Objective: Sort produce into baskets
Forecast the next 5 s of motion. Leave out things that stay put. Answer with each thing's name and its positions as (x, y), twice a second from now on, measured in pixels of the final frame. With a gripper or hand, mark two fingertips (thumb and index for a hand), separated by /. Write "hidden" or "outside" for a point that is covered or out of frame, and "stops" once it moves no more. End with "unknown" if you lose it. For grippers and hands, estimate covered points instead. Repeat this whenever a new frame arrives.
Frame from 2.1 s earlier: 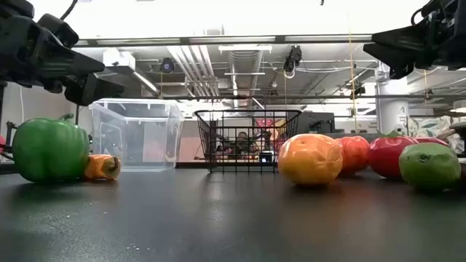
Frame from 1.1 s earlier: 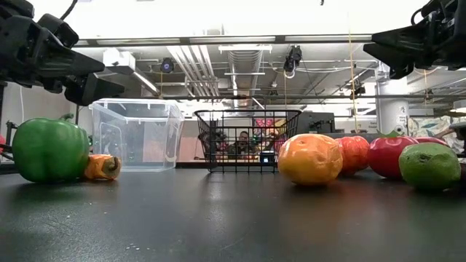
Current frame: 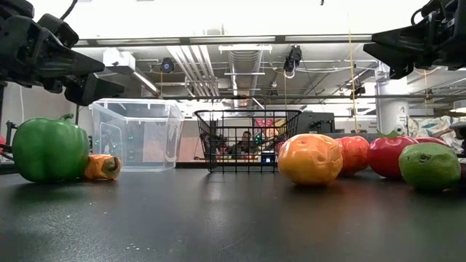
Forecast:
left gripper: (105, 67)/(125, 89) (107, 57)/(126, 82) (104, 29)/(127, 61) (102, 0)/(127, 44) (121, 0)/(137, 42) (138, 8)/(147, 39) (141, 28)/(144, 61) (157, 36)/(161, 31) (162, 43)/(167, 39) stops
right gripper: (371, 38)/(363, 48) (370, 36)/(363, 51) (368, 30)/(361, 48) (361, 15)/(355, 34) (344, 9)/(340, 27) (344, 30)/(341, 38) (373, 60)/(366, 49) (350, 50)/(347, 36) (337, 49)/(332, 46) (319, 80)/(304, 79) (336, 101)/(307, 100)

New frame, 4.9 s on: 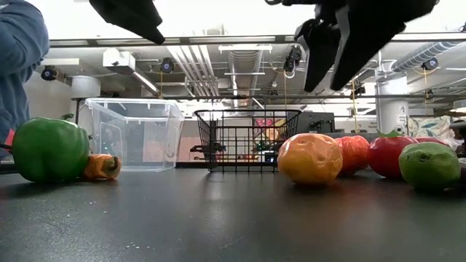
orange mango: (310, 159) (310, 159) (307, 159) (292, 127) (283, 108) hidden (252, 1) (238, 11) (221, 4) (221, 4) (221, 9)
left gripper: (160, 44)/(165, 40) (157, 48)/(161, 44) (155, 49)/(159, 45) (153, 44)/(158, 40) (154, 42)/(158, 38) (158, 43)/(162, 39) (173, 12)/(174, 11) (193, 0)/(194, 0) (211, 0)/(210, 2) stops
right gripper: (334, 90)/(308, 91) (341, 146)/(303, 138) (331, 167)/(297, 149) (312, 128)/(287, 114) (292, 74)/(275, 67) (268, 0)/(261, 0) (260, 0)/(255, 2) (239, 2)/(243, 14) (227, 0)/(230, 12) (227, 0)/(230, 10) (237, 0)/(233, 17)

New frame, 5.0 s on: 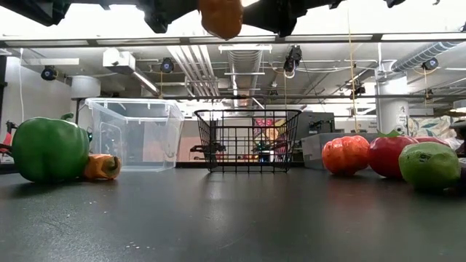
orange mango: (221, 9) (225, 16) (229, 23) (228, 19) (198, 23) (166, 57) (149, 108) (133, 154) (126, 156) stops
left gripper: (213, 0)/(210, 4) (213, 0)/(211, 13) (214, 0)/(212, 22) (196, 24)/(189, 54) (140, 61)/(140, 71) (89, 68)/(91, 40) (63, 66)/(57, 21) (58, 66)/(58, 33) (55, 72)/(63, 56) (69, 71)/(76, 60) (98, 55)/(102, 51)
right gripper: (237, 0)/(233, 17) (237, 14)/(235, 25) (236, 29)/(237, 32) (232, 25)/(235, 28) (199, 27)/(205, 32) (165, 63)/(178, 67) (156, 85)/(171, 90) (172, 70)/(185, 77) (221, 36)/(230, 44) (277, 22)/(284, 32) (330, 48)/(328, 55)

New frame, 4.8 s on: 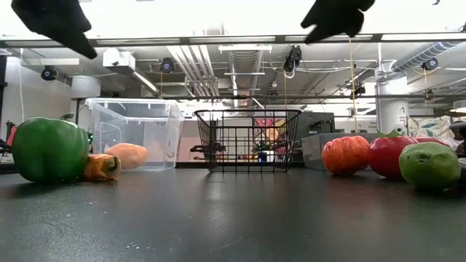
red tomato: (394, 156) (394, 156) (394, 156) (394, 156) (394, 156) (385, 146) (361, 121) (338, 95) (298, 108) (259, 120) (242, 131)
left gripper: (92, 58)/(97, 55) (106, 51)/(111, 47) (109, 35)/(113, 31) (112, 24)/(115, 21) (117, 38)/(120, 33) (120, 46)/(124, 41) (121, 48)/(125, 43) (122, 49)/(127, 44) (119, 45)/(123, 40) (116, 41)/(120, 37) (116, 38)/(120, 34)
right gripper: (302, 26)/(305, 41) (372, 82)/(363, 74) (387, 88)/(378, 84) (398, 98)/(391, 97) (391, 123)/(396, 121) (379, 129)/(390, 126) (357, 107)/(369, 102) (336, 84)/(348, 79) (295, 101)/(309, 97) (254, 117)/(270, 115) (236, 131)/(253, 129)

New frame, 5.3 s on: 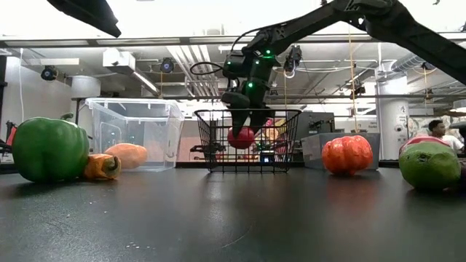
red tomato: (241, 137) (229, 155) (233, 155) (237, 155) (241, 156) stops
green lime: (430, 167) (430, 167) (430, 167) (430, 167) (430, 167) (430, 167) (430, 167) (430, 167) (430, 167) (390, 148) (324, 116)
left gripper: (117, 37)/(121, 33) (117, 37)/(121, 33) (117, 37)/(121, 33) (117, 37)/(121, 33) (116, 37)/(121, 33) (129, 24)/(133, 20) (139, 14)/(144, 9) (140, 13)/(144, 8) (140, 12)/(145, 8) (134, 19)/(138, 15) (123, 32)/(127, 28)
right gripper: (235, 138)/(252, 135) (234, 124)/(250, 127) (261, 94)/(275, 103) (287, 64)/(300, 80) (314, 33)/(325, 56) (380, 64)/(367, 80) (435, 97)/(399, 106) (443, 141)/(395, 137) (449, 166)/(397, 156) (405, 156)/(368, 145) (329, 123)/(316, 114)
hand on the right: outside outside outside outside outside outside outside (27, 93)/(34, 98) (37, 98)/(42, 104) outside outside

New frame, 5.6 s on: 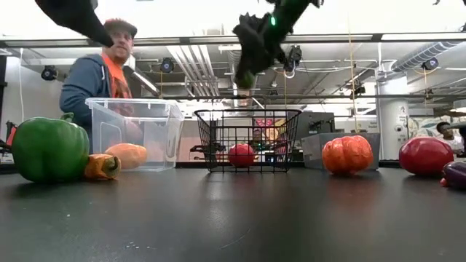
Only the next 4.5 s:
green lime: (245, 79) (250, 132) (231, 156) (221, 158) stops
left gripper: (110, 47)/(114, 43) (104, 55)/(108, 51) (107, 53)/(111, 49) (108, 53)/(113, 48) (109, 54)/(115, 50) (107, 68)/(121, 66) (105, 81)/(127, 82) (105, 110)/(132, 104) (101, 148)/(130, 126) (90, 159)/(122, 133)
right gripper: (239, 84)/(253, 78) (248, 105)/(263, 106) (282, 92)/(297, 94) (322, 88)/(336, 88) (343, 93)/(355, 93) (329, 68)/(337, 74) (314, 44)/(319, 55) (306, 29)/(308, 44) (305, 31)/(308, 45) (304, 33)/(307, 47)

